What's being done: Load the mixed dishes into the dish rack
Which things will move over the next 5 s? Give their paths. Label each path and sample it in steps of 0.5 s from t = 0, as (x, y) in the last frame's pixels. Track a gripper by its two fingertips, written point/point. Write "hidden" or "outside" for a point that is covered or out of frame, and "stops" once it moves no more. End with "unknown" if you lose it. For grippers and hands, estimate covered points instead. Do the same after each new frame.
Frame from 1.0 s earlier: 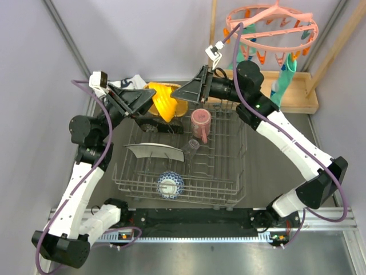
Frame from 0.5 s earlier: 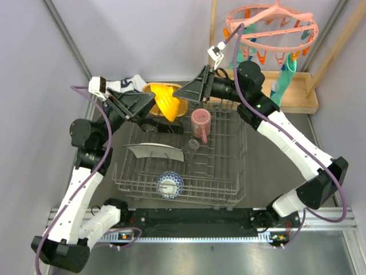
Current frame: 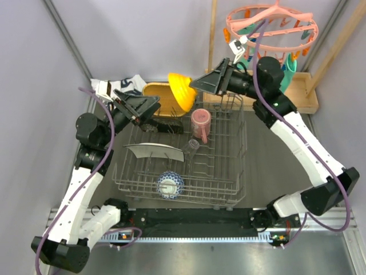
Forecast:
yellow bowl: (182, 92) (216, 111) (225, 137) (222, 155) (221, 167) (216, 174) (213, 180) (210, 184) (206, 183) (203, 181) (208, 183)
robot's left gripper: (160, 103)/(159, 96) (161, 105)/(161, 97) (162, 105)/(164, 95) (163, 107)/(165, 96) (163, 108)/(165, 96) (163, 111)/(165, 99) (163, 113)/(166, 100) (163, 114)/(165, 101) (162, 115)/(164, 103) stops
robot's right gripper: (190, 84)/(193, 85) (222, 102)/(232, 101) (227, 142)/(238, 139) (221, 153)/(232, 148) (217, 163)/(227, 157) (212, 170)/(221, 162) (210, 178)/(218, 169) (206, 182)/(214, 173) (202, 181)/(210, 172) (198, 179)/(206, 170) (205, 182)/(212, 172)

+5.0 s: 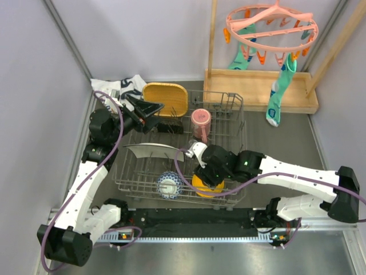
robot's left gripper: (160, 117)/(163, 104) (160, 118)/(162, 105) (159, 119)/(161, 106) (159, 120)/(160, 107) (158, 120)/(160, 107) (158, 120)/(159, 107) (157, 120)/(159, 107) (152, 117)/(154, 104) (133, 110)/(139, 97) (118, 119)/(130, 105) (111, 124)/(125, 110)
robot's right gripper: (205, 182)/(211, 172) (208, 179)/(214, 169) (208, 183)/(213, 172) (206, 182)/(211, 172) (206, 183)/(211, 172) (207, 185)/(213, 172) (205, 180)/(211, 166) (207, 153)/(220, 142) (230, 136)/(249, 128) (248, 137)/(268, 133) (252, 136)/(272, 133)

